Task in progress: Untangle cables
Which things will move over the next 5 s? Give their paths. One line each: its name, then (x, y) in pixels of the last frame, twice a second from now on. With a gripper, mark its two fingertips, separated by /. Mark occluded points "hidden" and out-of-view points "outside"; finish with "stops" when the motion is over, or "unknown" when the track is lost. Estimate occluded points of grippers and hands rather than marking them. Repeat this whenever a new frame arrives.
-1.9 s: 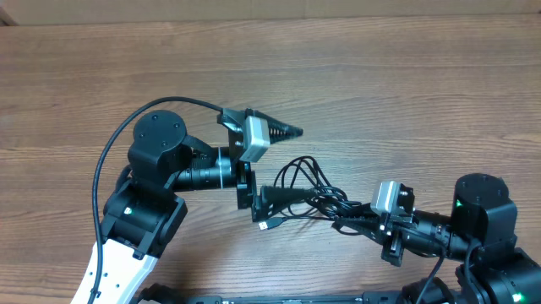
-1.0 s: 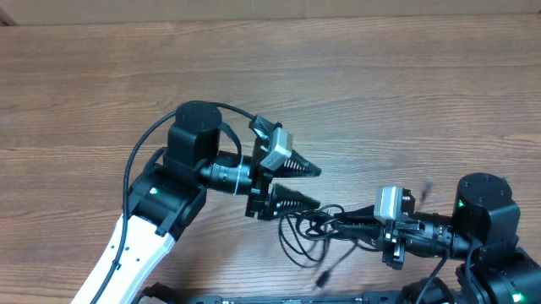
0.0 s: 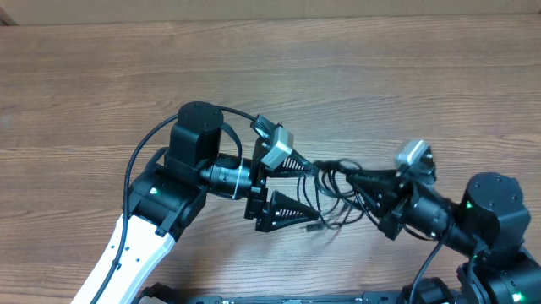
tangled black cable bundle: (335, 191) (331, 182) (328, 187) (319, 188) (312, 188) (313, 200) (313, 199) (317, 205) (316, 204) (317, 210) (311, 221)
robot's left gripper: (317, 174)/(318, 215) (308, 164)/(318, 193) (312, 171)/(315, 178) (313, 176)/(313, 177) (309, 177)/(309, 178) (312, 190)/(312, 190) (314, 189)/(314, 190) (327, 194)/(327, 195) (326, 171)/(326, 207) (336, 183)/(332, 225) (342, 203)/(342, 209)
robot's right gripper: (351, 173)/(351, 173) (349, 165)/(350, 165) (345, 172)/(345, 172) (332, 194)/(357, 161) (333, 202)/(362, 174) (335, 217)/(361, 187) (341, 213)/(341, 213) (339, 217)/(341, 212) (340, 215)/(340, 215) (337, 216)/(337, 215) (336, 217)/(336, 217)

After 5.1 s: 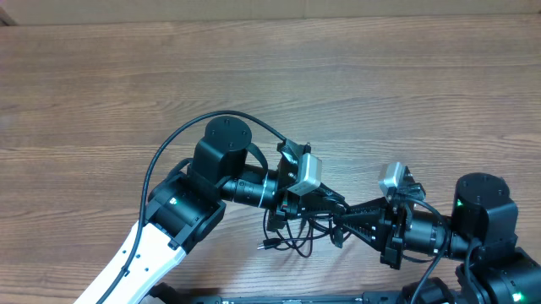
tangled black cable bundle: (309, 223) (312, 218) (315, 213) (315, 207) (304, 204) (305, 212) (307, 215) (309, 204) (309, 186) (300, 151) (306, 160)
robot's left gripper: (342, 206)/(342, 207) (344, 200)/(344, 201) (343, 197)/(343, 198) (342, 192)/(342, 193) (329, 185)/(329, 185) (330, 193)/(330, 194) (331, 197)/(331, 197) (332, 192)/(332, 192) (320, 146)/(321, 147) (294, 116)/(294, 116) (305, 128)/(305, 128)
robot's right gripper: (336, 216)/(336, 215) (335, 224)/(339, 212) (334, 226)/(341, 208) (334, 216)/(363, 181) (341, 206)/(366, 180) (340, 212)/(342, 208) (335, 221)/(338, 213) (336, 217)/(337, 216) (334, 224)/(334, 224) (336, 238)/(336, 238) (334, 247)/(356, 209)

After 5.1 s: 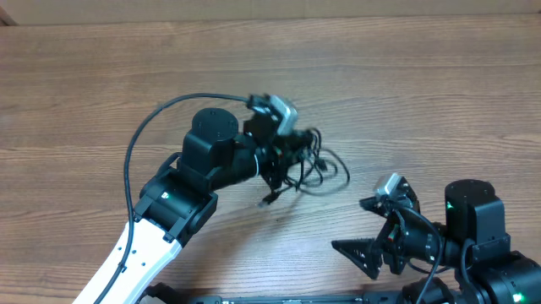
tangled black cable bundle: (309, 165) (314, 187) (319, 185) (322, 188) (327, 192) (332, 190) (332, 190) (330, 191) (325, 186) (328, 184) (315, 177)
robot's left gripper: (312, 141)/(312, 141) (327, 172)/(327, 172) (333, 165)/(333, 165) (344, 163)/(344, 164) (338, 169)/(338, 169) (347, 166)/(347, 166) (353, 170)/(354, 170) (346, 166)/(346, 166) (343, 161)/(343, 161) (342, 157)/(342, 157) (360, 167)/(360, 167)
robot's right gripper: (336, 241)/(360, 204) (337, 220)/(365, 182) (331, 238)/(346, 197) (330, 241)/(345, 197) (333, 223)/(358, 181) (330, 246)/(342, 199) (327, 238)/(339, 196) (329, 214)/(329, 213) (327, 222)/(331, 208) (326, 226)/(329, 213) (325, 223)/(327, 206)

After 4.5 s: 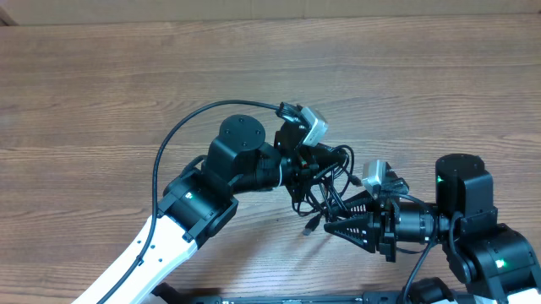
tangled black cable bundle: (328, 184) (315, 177) (303, 171) (290, 164) (277, 149) (304, 173) (324, 191) (324, 191) (330, 190) (336, 190) (340, 191)
robot's left gripper: (342, 157)/(342, 157) (360, 167)/(360, 167) (332, 152)/(332, 152) (256, 117)/(256, 117) (275, 123)/(275, 123) (305, 150)/(305, 150) (328, 169)/(328, 169) (329, 172)/(329, 172) (335, 181)/(335, 182) (338, 188)/(338, 188) (340, 190)/(340, 190)
robot's right gripper: (326, 226)/(329, 213) (325, 223)/(327, 206) (325, 216)/(325, 215) (325, 216)/(326, 216) (327, 225)/(347, 190) (328, 210)/(354, 171) (340, 192)/(375, 160) (343, 190)/(378, 158) (346, 180)/(385, 154) (360, 163)/(381, 151) (371, 157)/(372, 157)

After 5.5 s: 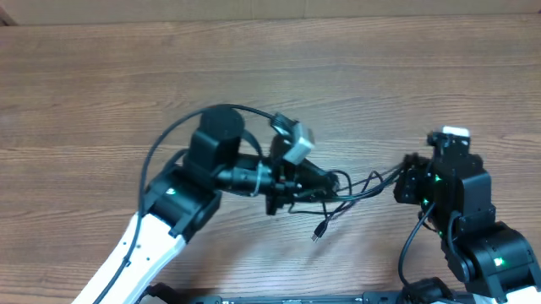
tangled black cable bundle: (346, 191) (323, 168) (292, 159) (277, 157) (284, 166) (291, 176) (273, 165) (284, 184) (291, 196) stops
robot's left gripper: (334, 185)/(334, 185) (281, 137)/(281, 137) (264, 122)/(264, 122) (269, 127)/(269, 128) (293, 143)/(294, 144) (287, 122)/(287, 122) (246, 105)/(255, 107) (250, 125)/(275, 135) (266, 189)/(286, 225) (278, 231)/(284, 268) (274, 243)/(280, 277)
robot's right gripper: (409, 159)/(409, 159) (421, 191)/(421, 191) (370, 192)/(415, 197) (325, 217)/(347, 178) (318, 219)/(331, 171) (304, 230)/(304, 230) (323, 208)/(354, 199) (334, 190)/(374, 190) (347, 179)/(389, 189) (351, 178)/(394, 188) (355, 176)/(398, 187)

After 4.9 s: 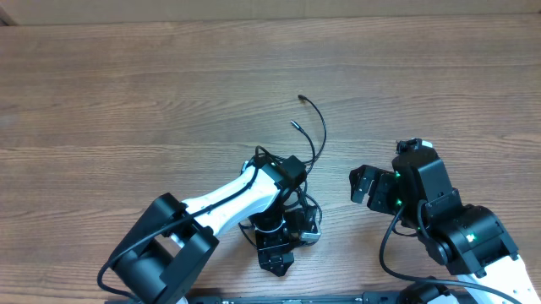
tangled black cable bundle: (291, 196) (289, 198) (280, 210) (279, 198) (308, 172) (332, 167) (352, 172) (362, 175) stops
robot's left gripper: (275, 243)/(280, 276) (273, 245)/(279, 277) (269, 269)/(270, 269) (287, 236)/(287, 237) (322, 154)/(322, 154) (347, 140)/(347, 140) (363, 160)/(363, 160) (375, 167)/(375, 167) (359, 163)/(362, 182) (371, 179)/(373, 207) (355, 173)/(355, 175)
robot's right gripper: (354, 176)/(397, 187) (355, 175)/(398, 187) (356, 175)/(399, 186) (357, 174)/(399, 187) (370, 174)/(411, 189) (375, 161)/(412, 179) (372, 147)/(409, 162) (365, 154)/(365, 154) (375, 149)/(375, 149) (376, 142)/(376, 142) (376, 142)/(376, 142)

